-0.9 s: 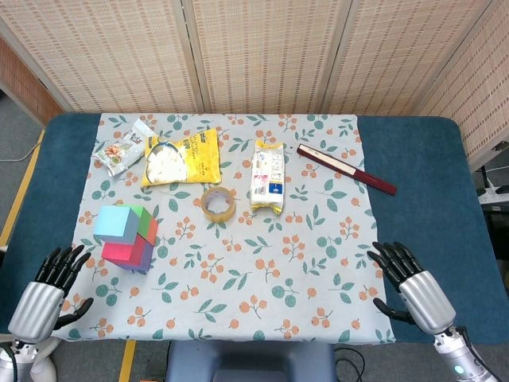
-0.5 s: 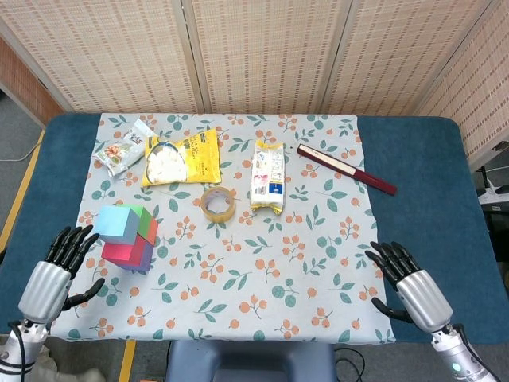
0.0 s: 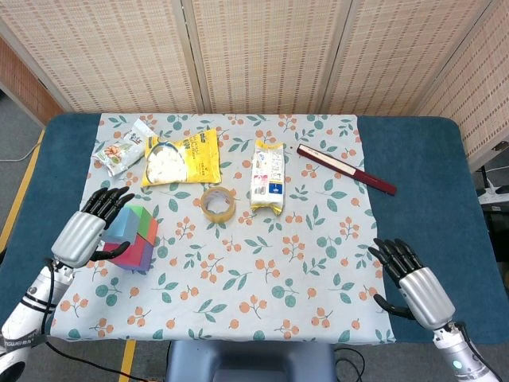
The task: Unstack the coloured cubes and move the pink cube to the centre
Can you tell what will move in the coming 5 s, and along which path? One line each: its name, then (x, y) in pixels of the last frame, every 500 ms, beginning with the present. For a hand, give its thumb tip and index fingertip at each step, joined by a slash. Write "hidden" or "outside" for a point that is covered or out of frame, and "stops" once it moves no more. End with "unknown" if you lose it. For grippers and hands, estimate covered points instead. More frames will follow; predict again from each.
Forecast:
light blue cube: (116, 224) (118, 226) (102, 216) (60, 238) (82, 257) (96, 256) stops
pink cube: (123, 248) (123, 248) (123, 248) (123, 248) (123, 248) (126, 249) (172, 257) (185, 259) (185, 259) (193, 261) (221, 278)
purple cube: (134, 255) (134, 255) (134, 255) (134, 255) (134, 255) (134, 255) (152, 256) (158, 256) stops
left robot hand: (128, 244)/(133, 196) (131, 243)/(138, 194) (115, 231)/(119, 190) (76, 249)/(74, 210) (94, 268)/(91, 227) (107, 275)/(107, 238) (155, 280)/(164, 239) (182, 284)/(197, 244) (182, 280)/(199, 241) (193, 275)/(206, 242) (219, 292)/(238, 257)

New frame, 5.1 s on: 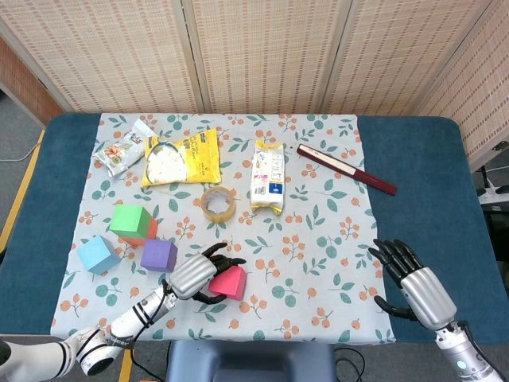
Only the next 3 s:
pink cube: (227, 283) (240, 280) stops
green cube: (130, 221) (130, 221) (130, 221) (130, 221) (130, 213) (127, 181) (121, 195)
left robot hand: (225, 297)/(245, 261) (206, 280)/(226, 242) (171, 252)/(186, 212) (142, 238)/(151, 196) (144, 225)/(150, 184) (141, 191)/(142, 150) (132, 203)/(132, 166)

